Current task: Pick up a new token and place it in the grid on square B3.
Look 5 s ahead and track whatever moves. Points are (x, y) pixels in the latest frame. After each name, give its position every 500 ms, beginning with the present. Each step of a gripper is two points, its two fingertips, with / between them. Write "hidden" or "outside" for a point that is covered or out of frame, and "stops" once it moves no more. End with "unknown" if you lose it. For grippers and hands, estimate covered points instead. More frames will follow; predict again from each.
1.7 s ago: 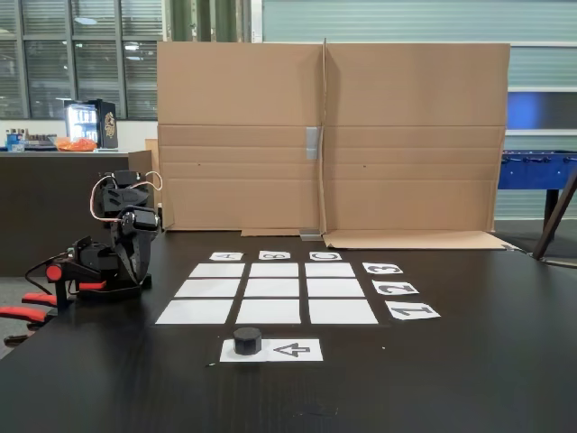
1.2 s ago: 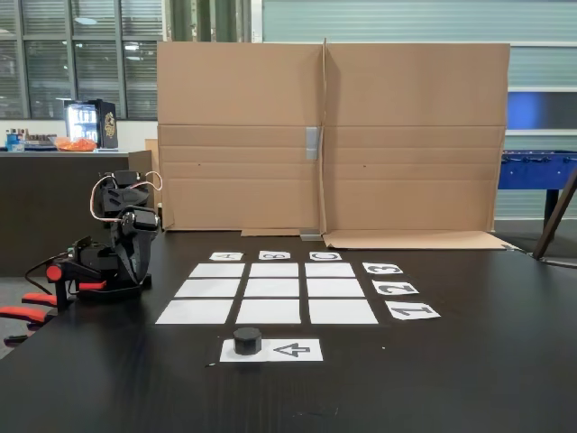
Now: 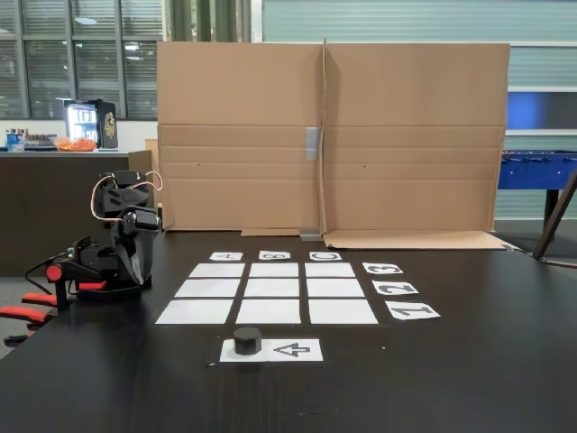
black robot gripper: (141, 284)/(144, 281) (150, 257)/(164, 237) (158, 239)/(180, 209) (166, 257)/(193, 240) (184, 278)/(219, 272) (203, 294)/(241, 296) (211, 306)/(248, 312) (219, 312)/(257, 316) (225, 321)/(264, 323) (228, 338)/(268, 343) (232, 345)/(261, 349)

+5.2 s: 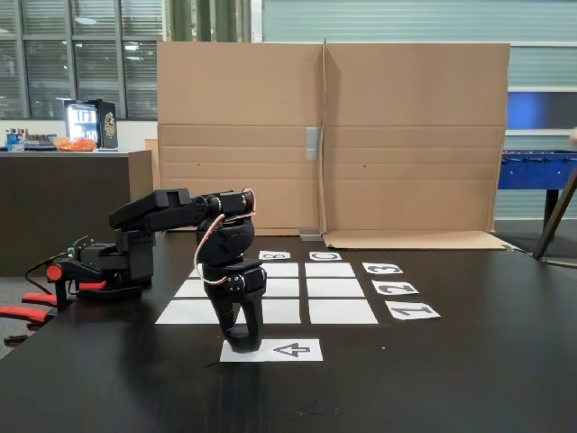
black cylindrical token: (244, 339) (242, 273) (266, 268) (287, 260) (293, 252) (285, 252) (276, 256) (269, 263) (271, 266) stops
black robot gripper: (233, 345)/(256, 349) (231, 283)/(252, 279) (254, 275)/(278, 274) (275, 265)/(299, 266) (282, 256)/(305, 257) (274, 255)/(295, 256) (266, 258)/(285, 260) (259, 266)/(279, 269) (256, 270)/(302, 265) (262, 260)/(315, 244) (273, 231)/(323, 203)

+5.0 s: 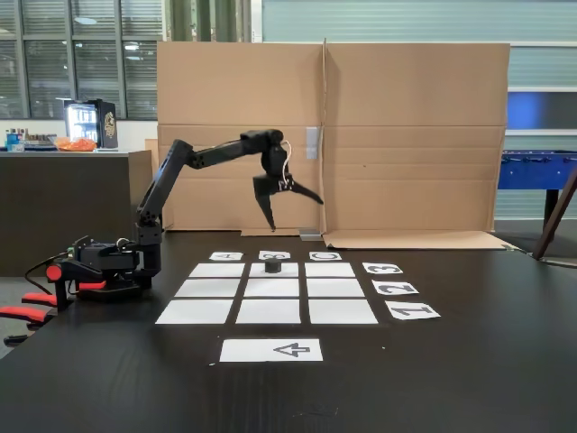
black robot gripper: (273, 231)/(323, 203) (284, 216)/(336, 177) (272, 207)/(327, 157) (247, 194)/(294, 125) (177, 200)/(216, 129) (147, 240)/(182, 176) (128, 272)/(155, 227) (120, 286)/(138, 258) (119, 286)/(128, 276) (119, 287)/(122, 286) (119, 287)/(122, 286)

